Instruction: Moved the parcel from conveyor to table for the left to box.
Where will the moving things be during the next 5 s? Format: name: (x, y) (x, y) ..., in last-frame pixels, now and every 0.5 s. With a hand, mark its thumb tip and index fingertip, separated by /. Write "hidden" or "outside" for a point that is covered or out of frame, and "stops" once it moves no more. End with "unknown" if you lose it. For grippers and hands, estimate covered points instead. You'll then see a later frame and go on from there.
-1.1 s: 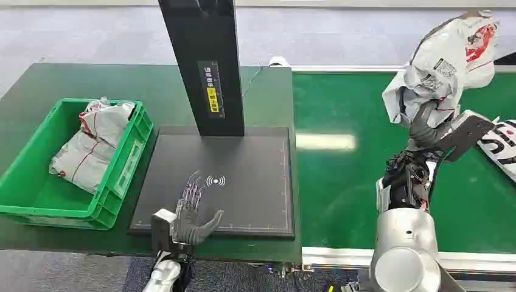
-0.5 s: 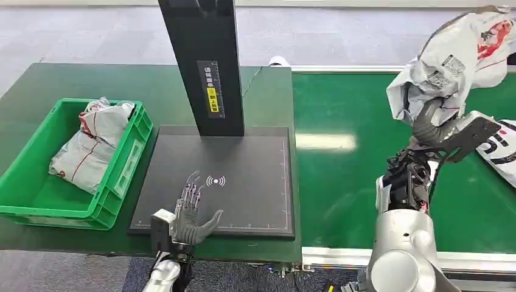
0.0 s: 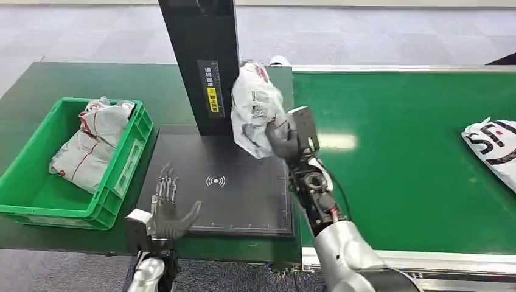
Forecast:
crumpled white parcel with red print: (257, 109) (227, 145) (208, 169) (206, 182) (210, 183) (217, 180) (230, 174) (231, 172) (209, 159) (163, 124) (116, 89)
white parcel with black SF logo: (515, 170) (515, 170) (515, 170) (511, 170) (506, 170) (501, 170) (497, 172) (491, 172) (486, 171) (481, 171) (476, 172)
left robot hand: (199, 202)/(170, 163) (189, 203)/(158, 164) (180, 208)/(144, 170) (154, 214)/(105, 184) (124, 216)/(57, 196) (212, 197)/(184, 158) (224, 189)/(210, 153) (216, 189)/(201, 164) (187, 181)/(165, 172) (149, 151)/(125, 142) (112, 120)/(85, 112)
right robot hand: (270, 124)/(260, 113) (223, 165)/(225, 151) (210, 174)/(220, 147) (234, 158)/(252, 115) (291, 172)/(317, 130) (321, 177)/(356, 138) (329, 170)/(364, 133) (332, 173)/(368, 137) (336, 185)/(372, 150) (337, 187)/(373, 152) (338, 190)/(374, 155)

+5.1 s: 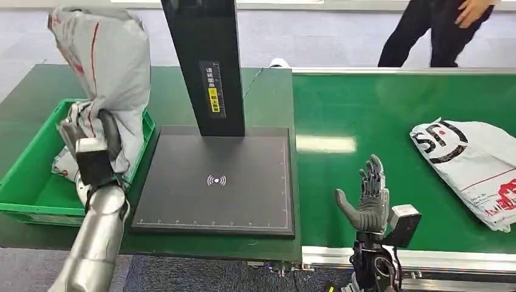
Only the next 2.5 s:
crumpled white parcel with red print: (106, 82) (83, 74) (65, 78) (68, 121) (64, 129) (64, 131)
white parcel with black SF logo: (475, 172) (470, 171) (466, 170) (461, 170) (457, 170) (452, 170)
left robot hand: (104, 114)/(77, 106) (86, 101)/(54, 87) (72, 99)/(35, 81) (72, 136)/(35, 119) (59, 145)/(21, 120) (29, 168)/(6, 162)
right robot hand: (338, 190)/(374, 156) (332, 190)/(366, 155) (326, 190)/(359, 155) (325, 192)/(358, 156) (325, 189)/(357, 154) (328, 188)/(361, 155)

